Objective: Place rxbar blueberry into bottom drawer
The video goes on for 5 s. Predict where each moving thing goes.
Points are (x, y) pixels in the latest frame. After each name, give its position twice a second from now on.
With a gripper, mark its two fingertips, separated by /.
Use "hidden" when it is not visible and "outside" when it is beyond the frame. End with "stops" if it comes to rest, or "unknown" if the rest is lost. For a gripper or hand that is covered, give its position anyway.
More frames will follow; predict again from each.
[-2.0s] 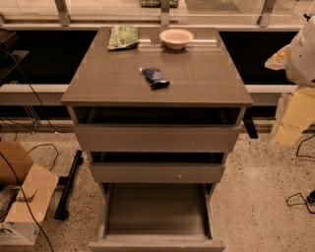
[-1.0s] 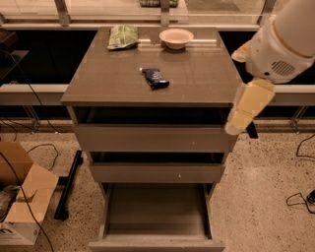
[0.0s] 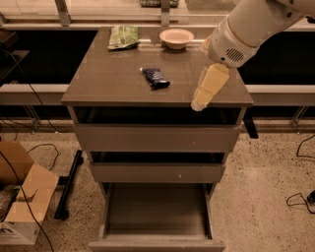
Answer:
dark blue rxbar blueberry: (156, 79) (156, 79) (156, 79) (156, 79) (156, 79) (156, 79) (156, 79) (152, 77) (148, 71) (144, 65) (146, 84)
white robot gripper with yellow fingers: (196, 108)/(202, 48) (181, 110)/(189, 55) (171, 106)/(181, 58) (163, 100)/(177, 58) (156, 94)/(173, 58) (151, 93)/(168, 62) (145, 92)/(159, 66) (144, 86)/(152, 69) (141, 79)/(147, 62) (139, 71)/(143, 54) (142, 88)/(145, 72)

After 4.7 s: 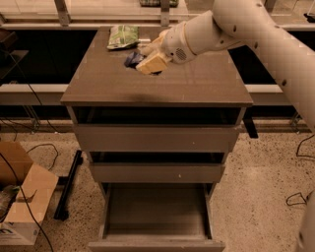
dark blue rxbar blueberry: (143, 64) (148, 94) (152, 124) (156, 157) (155, 169) (154, 171) (152, 183) (151, 197) (151, 208) (151, 215) (150, 214)
white robot gripper with yellow fingers: (139, 68)/(141, 52) (144, 99)/(147, 82) (148, 129)/(152, 112) (151, 161)/(156, 145) (150, 173)/(156, 159) (149, 175)/(155, 161) (147, 186)/(153, 174) (146, 199)/(152, 188) (146, 210)/(153, 199) (146, 216)/(153, 207) (145, 215)/(152, 206)

